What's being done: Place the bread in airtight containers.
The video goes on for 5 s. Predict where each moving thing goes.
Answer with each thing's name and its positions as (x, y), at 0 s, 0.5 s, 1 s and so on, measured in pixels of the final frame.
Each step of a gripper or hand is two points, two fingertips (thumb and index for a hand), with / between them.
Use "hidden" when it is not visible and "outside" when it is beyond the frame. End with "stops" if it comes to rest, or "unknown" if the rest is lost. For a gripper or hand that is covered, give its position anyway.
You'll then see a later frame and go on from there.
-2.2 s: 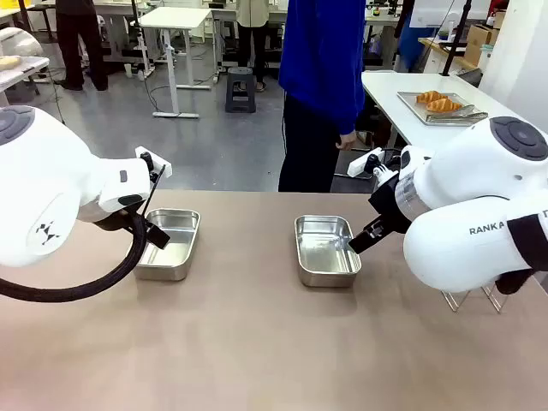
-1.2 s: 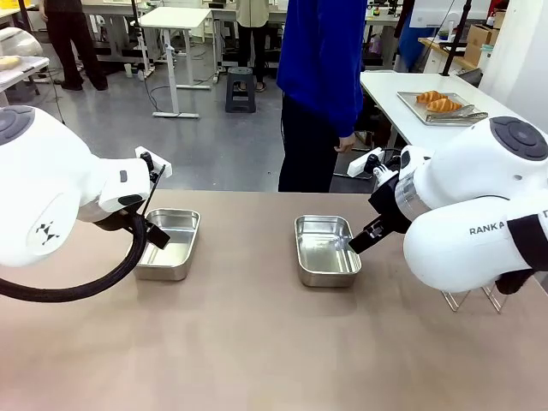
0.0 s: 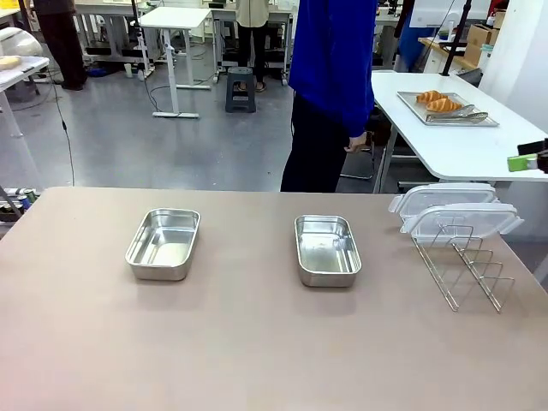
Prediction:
croissant: (444, 105) (444, 105) (444, 105) (444, 105) (444, 105) (444, 105) hidden hidden hidden (372, 73) (319, 79)
croissant: (432, 98) (432, 98) (432, 98) (432, 98) (432, 98) (432, 98) hidden hidden hidden (391, 70) (349, 78)
metal baking tray: (447, 110) (447, 110) (447, 110) (447, 110) (447, 110) (447, 110) (443, 108) (424, 98) (406, 88) (381, 81) (328, 85)
metal tongs: (457, 116) (457, 116) (457, 116) (457, 116) (457, 116) (457, 116) (451, 113) (422, 101) (393, 89) (357, 79) (291, 80)
hand on the left: (361, 150)/(348, 151) (360, 150)/(347, 151) (359, 151)/(345, 152) (357, 152)/(343, 152) (373, 142)/(362, 145) (433, 109)/(430, 119) (456, 117)/(451, 125) (419, 105)/(414, 114) (382, 93)/(377, 102) (338, 82)/(333, 91) (269, 79)/(263, 87)
hand on the right: outside outside outside outside outside outside outside outside outside (397, 64)/(406, 71) (367, 74)/(377, 81)
robot's right gripper: (518, 152)/(509, 163) (541, 157)/(546, 175) (543, 162)/outside (546, 164)/outside stops

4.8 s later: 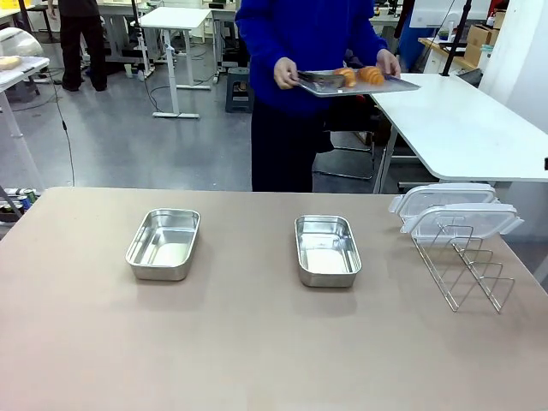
croissant: (344, 77) (282, 81) (258, 95) (247, 110) (242, 125) (248, 127) (254, 122) (251, 122) stops
croissant: (371, 75) (317, 82) (299, 98) (292, 112) (289, 125) (295, 127) (301, 123) (297, 123) stops
metal baking tray: (353, 83) (290, 88) (263, 103) (250, 118) (246, 132) (252, 135) (258, 129) (255, 129) stops
metal tongs: (319, 79) (247, 82) (217, 95) (203, 109) (195, 124) (200, 126) (207, 120) stops
hand on the left: (298, 79)/(292, 86) (227, 80)/(220, 88) (198, 90)/(189, 99) (183, 103)/(174, 112) (174, 118)/(166, 126) (176, 121)/(168, 129) (185, 114)/(177, 123) (183, 116)/(174, 124) stops
hand on the right: (387, 70)/(396, 77) (338, 79)/(349, 86) (325, 92)/(335, 103) (321, 105)/(332, 118) (319, 116)/(330, 129) (326, 119)/(338, 132) (333, 115)/(344, 128) (328, 115)/(338, 127) stops
robot's left gripper: outside outside outside outside outside outside (52, 155)/(36, 143) (100, 163)/(64, 157) (101, 169)/(62, 167) (127, 192)/(90, 189) (144, 223)/(107, 222)
robot's right gripper: (546, 165)/outside (546, 165)/outside (546, 165)/outside (546, 165)/outside (546, 165)/outside (546, 165)/outside (468, 148)/(462, 161) (409, 164)/(381, 173) (402, 182)/(372, 188) (392, 205)/(357, 212) (386, 233)/(348, 238)

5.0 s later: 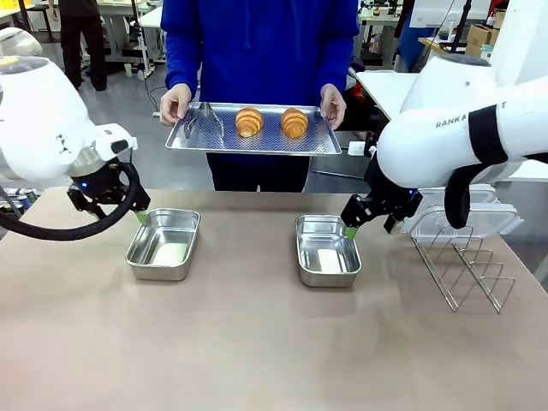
steel container: (164, 244) (164, 244) (164, 244) (164, 244) (161, 244) (156, 243) (155, 238) (149, 215) (142, 193) stops
steel container: (327, 251) (327, 251) (327, 251) (327, 251) (329, 252) (333, 251) (337, 247) (349, 225) (362, 203) stops
croissant: (249, 122) (250, 122) (251, 122) (251, 122) (250, 121) (251, 120) (251, 119) (249, 114) (247, 109) (242, 113) (237, 118)
croissant: (294, 123) (295, 123) (296, 124) (296, 124) (296, 123) (296, 121) (295, 120) (294, 115) (292, 110) (287, 112) (283, 115)
metal baking tray: (253, 128) (254, 129) (255, 129) (255, 129) (255, 128) (256, 126) (255, 125) (253, 120) (252, 116) (248, 120) (244, 125)
metal tongs: (204, 121) (205, 121) (206, 121) (206, 120) (206, 120) (207, 119) (206, 117) (204, 112) (202, 107) (212, 100) (221, 92)
hand on the left: (181, 116)/(173, 123) (182, 116)/(174, 123) (183, 116)/(176, 124) (183, 116)/(175, 124) (183, 115)/(175, 123) (184, 114)/(176, 121) (183, 112)/(176, 119) (181, 108)/(173, 115) (178, 104)/(170, 110) (198, 95)/(185, 105) (217, 87)/(200, 99)
hand on the right: (324, 116)/(334, 127) (325, 117)/(335, 128) (326, 118)/(336, 128) (326, 118)/(335, 128) (325, 117)/(335, 127) (325, 115)/(336, 126) (325, 115)/(336, 125) (325, 113)/(333, 122) (324, 112)/(330, 119) (319, 114)/(327, 121) (314, 115)/(323, 122)
robot's left gripper: (144, 223)/(107, 222) (158, 238)/(121, 237) (159, 243)/(122, 241) (149, 247)/(133, 246) (148, 248)/(133, 247) (141, 248)/(139, 248) (138, 240)/(137, 240) (136, 211)/(135, 211) (126, 199)/(125, 199) stops
robot's right gripper: (386, 233)/(348, 238) (383, 248)/(346, 252) (376, 253)/(340, 257) (363, 255)/(346, 255) (363, 258)/(347, 257) (357, 257)/(355, 257) (361, 250)/(359, 250) (383, 215)/(381, 215) (388, 208)/(386, 208) stops

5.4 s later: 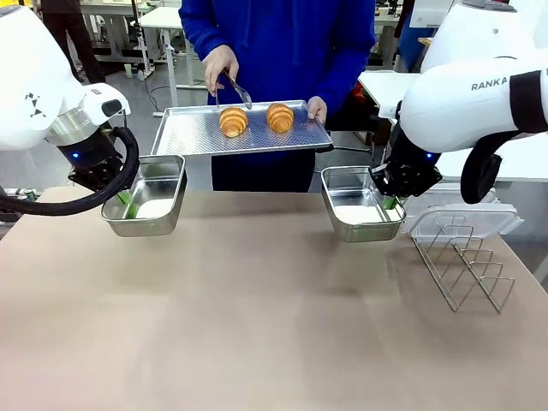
steel container: (145, 196) (145, 196) (145, 196) (145, 196) (145, 196) (145, 209) (144, 237) (147, 251) stops
croissant: (233, 122) (212, 104) (167, 166) (158, 186) (156, 195) (155, 209) (154, 237) (158, 251) stops
croissant: (279, 117) (283, 116) (288, 116) (288, 116) (282, 114) (267, 111) (244, 108) (256, 102) (280, 104) (285, 108) (279, 111)
metal baking tray: (241, 128) (244, 126) (252, 127) (252, 128) (247, 126) (229, 121) (202, 114) (214, 110) (240, 112) (245, 115) (241, 123)
metal tongs: (229, 86) (210, 81) (168, 122) (161, 129) (184, 108) (177, 111) (150, 107) (163, 104) (188, 107) (206, 105) (250, 85)
hand on the left: (233, 80)/(212, 94) (212, 71)/(196, 83) (178, 106)/(155, 114) (172, 109)/(146, 119) (191, 98)/(168, 107) (178, 100)/(156, 110) (139, 95)/(120, 108) (150, 89)/(128, 105) (198, 91)/(168, 103) (214, 96)/(192, 101) (246, 73)/(231, 87)
hand on the right: (311, 116)/(319, 123) (313, 116)/(323, 121) (319, 113)/(327, 119) (318, 113)/(326, 118) (313, 112)/(321, 117) (298, 111)/(306, 117) (274, 109)/(283, 116) (288, 103)/(296, 109) (311, 105)/(320, 112) (316, 108)/(326, 115) (310, 111)/(319, 116)
robot's left gripper: (129, 202)/(127, 202) (129, 202)/(127, 202) (129, 202)/(128, 202) (129, 202)/(128, 202) (129, 202)/(128, 202) (124, 211)/(123, 211) (125, 244)/(123, 244) (130, 260)/(129, 260) (141, 256)/(119, 257) (139, 229)/(113, 231) (88, 185)/(66, 183)

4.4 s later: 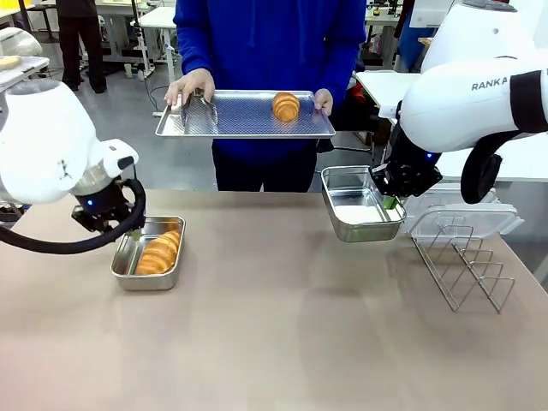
steel container: (362, 204) (362, 204) (362, 204) (362, 204) (362, 204) (362, 204) (362, 204) (352, 218) (343, 240) (339, 245) (339, 246)
croissant: (286, 107) (280, 110) (277, 111) (288, 106) (326, 146) (355, 193) (350, 203) (340, 218) (331, 240) (328, 246) (327, 247)
metal baking tray: (246, 114) (242, 121) (240, 124) (244, 122) (253, 122) (259, 123) (261, 126) (248, 121) (205, 114) (194, 111) (232, 95)
metal tongs: (198, 109) (241, 89) (260, 88) (270, 87) (307, 119) (318, 141) (265, 109) (200, 114) (147, 106) (134, 104) (174, 91)
hand on the left: (208, 100)/(184, 104) (240, 78)/(223, 90) (253, 75)/(241, 89) (257, 70)/(248, 85) (295, 91)/(283, 110) (308, 111)/(294, 132) (256, 94)/(242, 112) (206, 104)/(181, 111) (147, 95)/(128, 103) (130, 94)/(116, 100) (155, 86)/(144, 98)
hand on the right: (318, 108)/(327, 115) (312, 110)/(320, 116) (308, 110)/(317, 116) (311, 109)/(320, 115) outside outside (327, 113)/(334, 118) (316, 112)/(324, 118) (281, 108)/(289, 118) (273, 108)/(281, 117) (300, 84)/(307, 90)
robot's left gripper: (140, 239)/(117, 240) (107, 190)/(79, 190) (13, 178)/(18, 168) stops
robot's right gripper: (389, 208)/(387, 208) (389, 208)/(387, 208) (389, 208)/(387, 208) (389, 208)/(387, 208) (389, 208)/(387, 208) (389, 208)/(387, 208) (389, 208)/(387, 208) (380, 222)/(378, 222) (367, 247)/(365, 247) (368, 252)/(356, 251) (377, 250)/(352, 248)

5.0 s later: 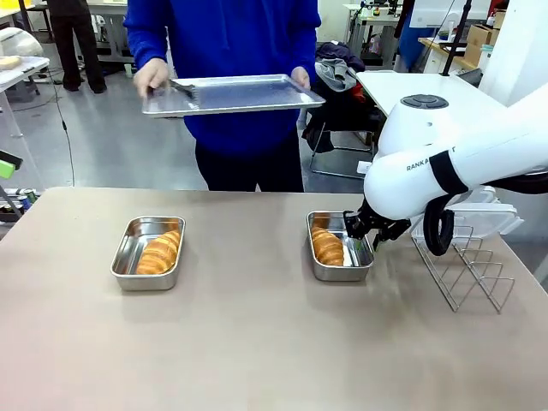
metal baking tray: (232, 95) (337, 80) (387, 73) (413, 70) (427, 76) (443, 98) (447, 109) stops
metal tongs: (174, 91) (308, 84) (392, 77) (433, 76) (453, 83) (465, 106) (466, 117) stops
hand on the left: (155, 86)/(144, 98) (277, 85)/(281, 97) (367, 85)/(377, 95) (412, 83)/(422, 92) (436, 88)/(442, 98) (457, 111)/(458, 121) (461, 122)/(458, 130) (439, 119)/(435, 127) (392, 123)/(386, 130) (354, 133)/(347, 138) (327, 139)/(320, 143)
hand on the right: (300, 84)/(307, 90) (360, 58)/(373, 63) (371, 49)/(384, 53) (380, 48)/(392, 53) (401, 55)/(411, 60) outside outside outside outside outside outside
robot's right gripper: (377, 250)/(352, 248) (387, 209)/(350, 206) (399, 135)/(369, 133) (446, 161)/(439, 164) (441, 164)/(432, 166) (444, 165)/(435, 167) (444, 165)/(435, 167) (443, 169)/(440, 182) (466, 191)/(490, 219) (466, 193)/(492, 222) (461, 194)/(478, 225)

